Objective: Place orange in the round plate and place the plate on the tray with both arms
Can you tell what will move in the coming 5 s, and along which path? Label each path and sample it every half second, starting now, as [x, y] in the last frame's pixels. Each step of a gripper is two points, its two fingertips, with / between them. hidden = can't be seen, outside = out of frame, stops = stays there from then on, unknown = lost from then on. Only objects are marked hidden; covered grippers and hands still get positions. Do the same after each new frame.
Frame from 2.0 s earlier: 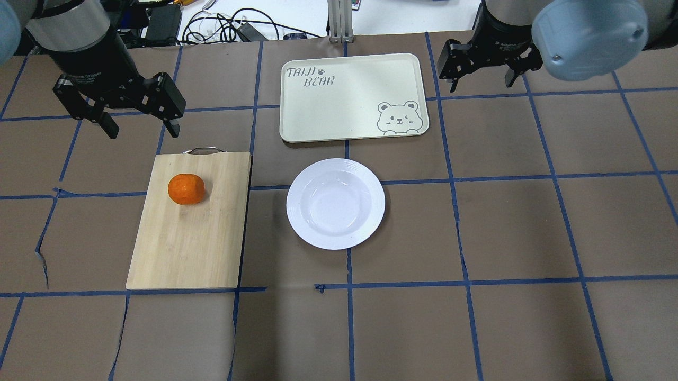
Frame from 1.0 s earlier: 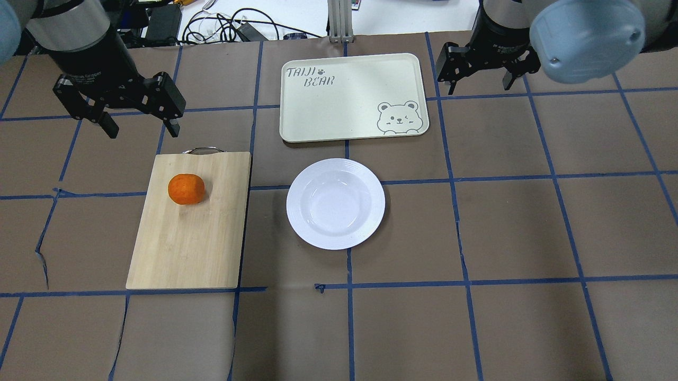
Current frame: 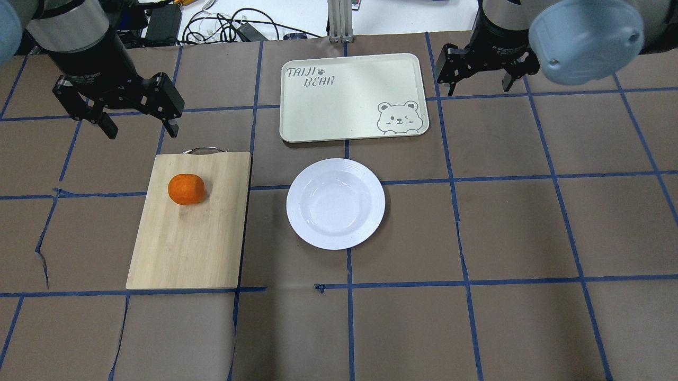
orange: [186, 189] [186, 189] [186, 189] [186, 189] [186, 189] [186, 189] [186, 189] [186, 188] [189, 180] [224, 152] [276, 152]
robot's left gripper: [117, 135]/[173, 133] [117, 139]/[172, 135] [113, 157]/[168, 148] [103, 153]/[151, 142] [133, 168]/[175, 158] [152, 175]/[189, 172] [168, 182]/[203, 180] [172, 186]/[204, 184] [175, 178]/[202, 175] [220, 147]/[247, 138] [294, 164]/[320, 147]

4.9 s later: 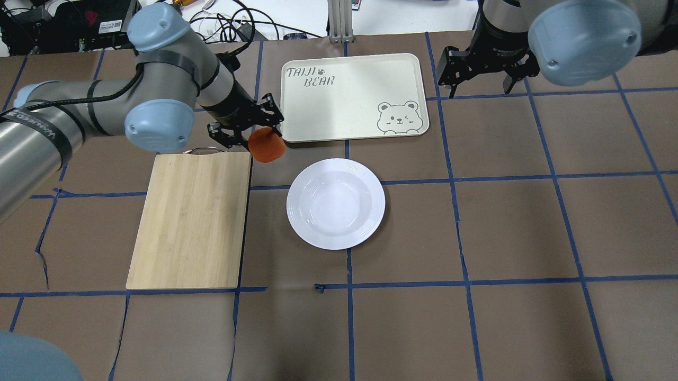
orange: [266, 145] [319, 181] [329, 186] [333, 187] stops
robot's left gripper: [282, 158]/[308, 142] [310, 186]/[335, 170] [308, 189]/[339, 169] [275, 162]/[311, 142] [191, 125]/[234, 109] [143, 130]/[188, 109] [131, 126]/[179, 106] [140, 129]/[191, 120] [139, 136]/[192, 137] stops
robot's right gripper: [452, 94]/[503, 90] [452, 94]/[503, 90] [457, 93]/[508, 90] [452, 96]/[502, 94] [413, 130]/[456, 136] [387, 176]/[423, 186] [369, 192]/[403, 205] [361, 199]/[394, 212] [357, 202]/[388, 215] [355, 208]/[380, 217] [361, 210]/[370, 214]

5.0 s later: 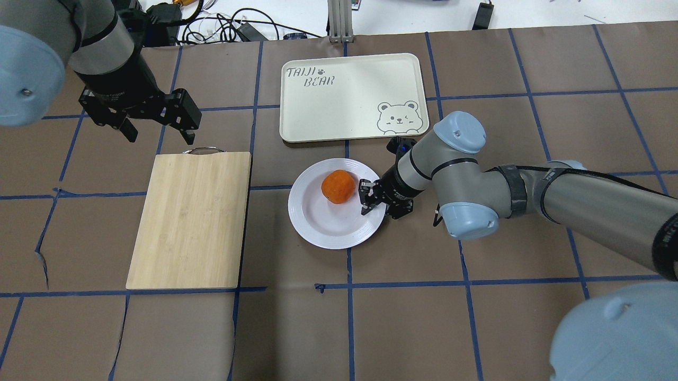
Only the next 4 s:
orange: [338, 186] [339, 169] [347, 119] [352, 82] stops
white round plate: [337, 203] [341, 185] [349, 135] [354, 95] stops
robot's right gripper: [362, 210]/[370, 213] [367, 191]/[370, 193] [379, 142]/[381, 144] [379, 100]/[381, 101] [379, 104]/[381, 105] [388, 81]/[406, 90] [415, 41]/[455, 49] [446, 65]/[497, 62] [453, 77]/[506, 73]

